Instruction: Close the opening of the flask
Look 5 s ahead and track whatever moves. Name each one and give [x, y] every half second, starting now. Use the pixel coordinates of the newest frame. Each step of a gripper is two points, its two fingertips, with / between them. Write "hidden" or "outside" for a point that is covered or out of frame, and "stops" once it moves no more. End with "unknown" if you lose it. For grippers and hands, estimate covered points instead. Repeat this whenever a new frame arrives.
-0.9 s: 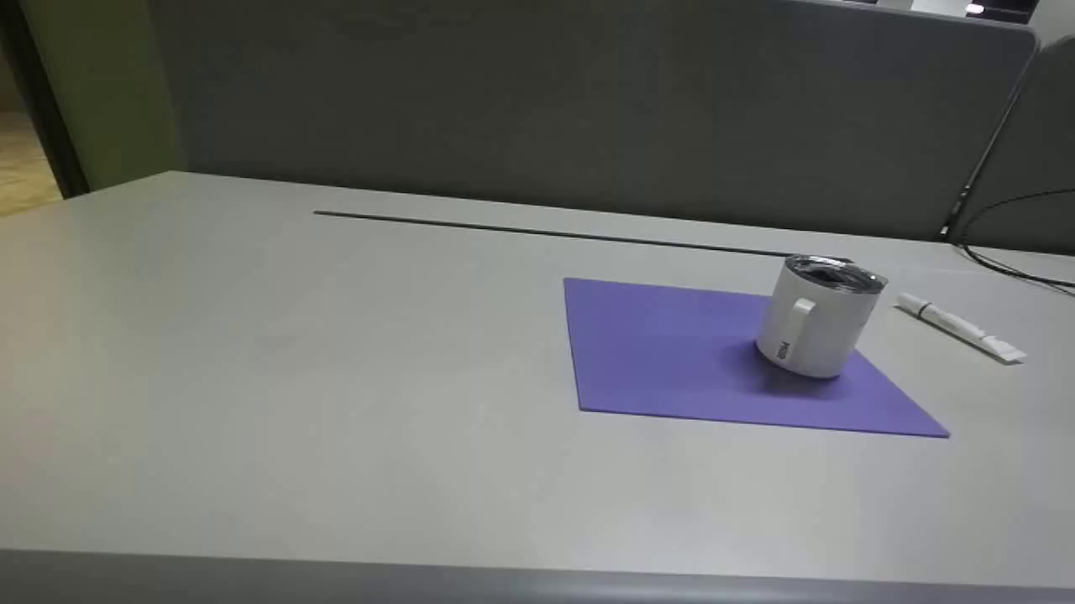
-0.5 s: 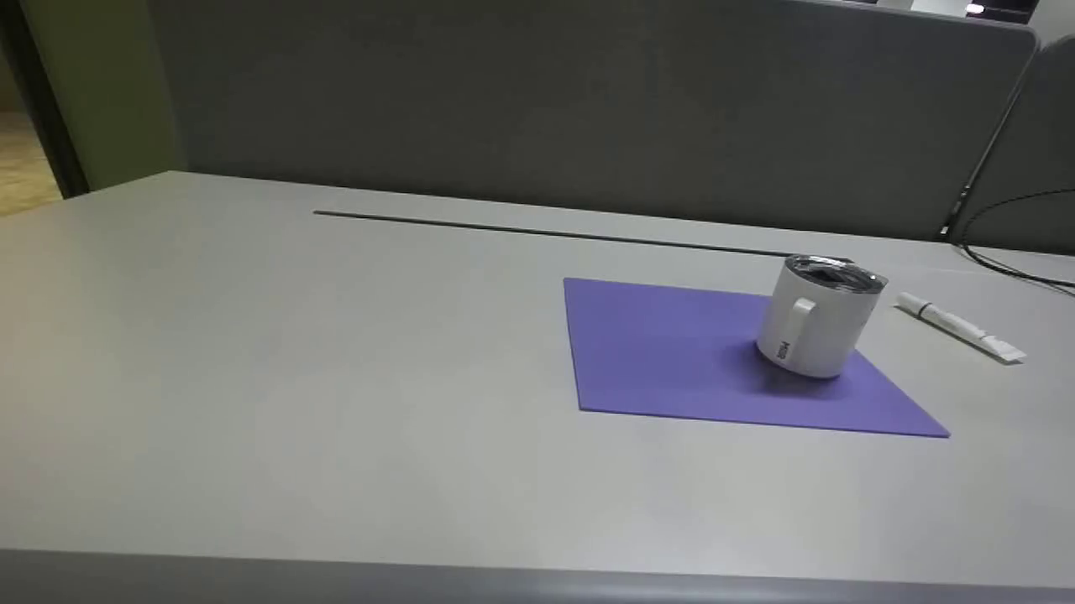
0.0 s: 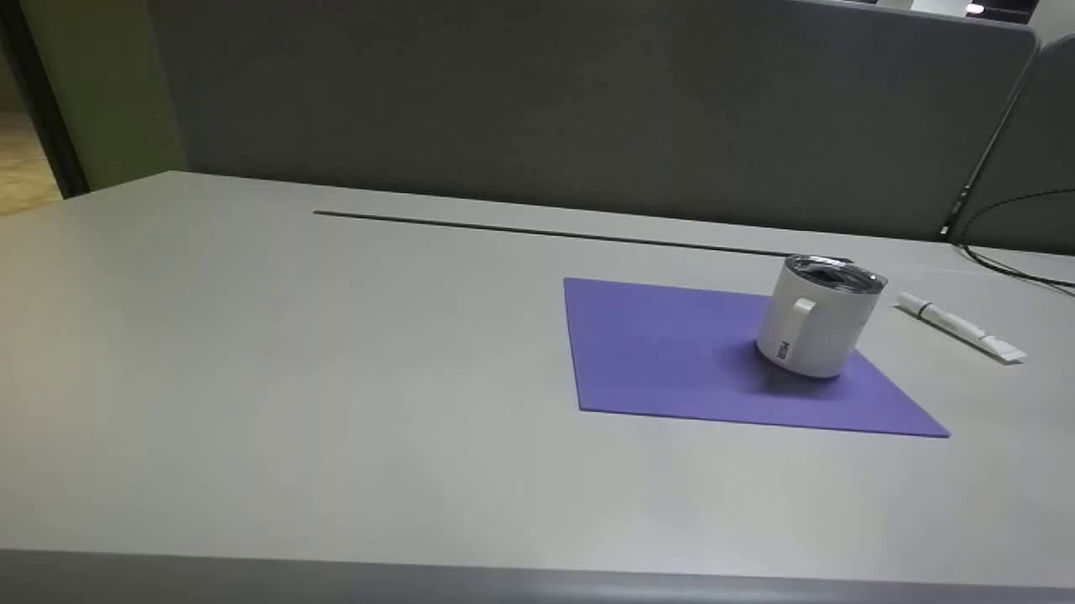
black two-finger gripper: outside outside outside [1031, 49]/[1046, 50] [1017, 58]/[1031, 60] [980, 95]/[993, 97] [905, 178]/[917, 179] [858, 237]/[869, 238] [843, 268]/[853, 270] [836, 273]/[846, 275] [830, 276]/[841, 277]

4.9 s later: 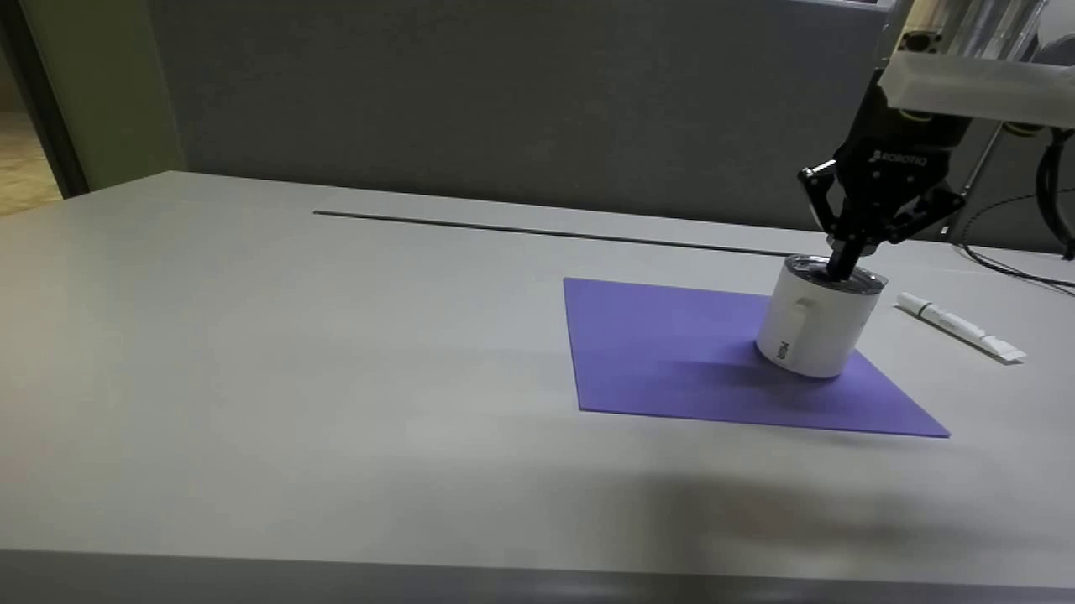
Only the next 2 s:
black two-finger gripper: [831, 277]/[842, 279] [828, 273]/[838, 274] [824, 268]/[834, 270] [819, 250]/[835, 253] [808, 172]/[855, 181]

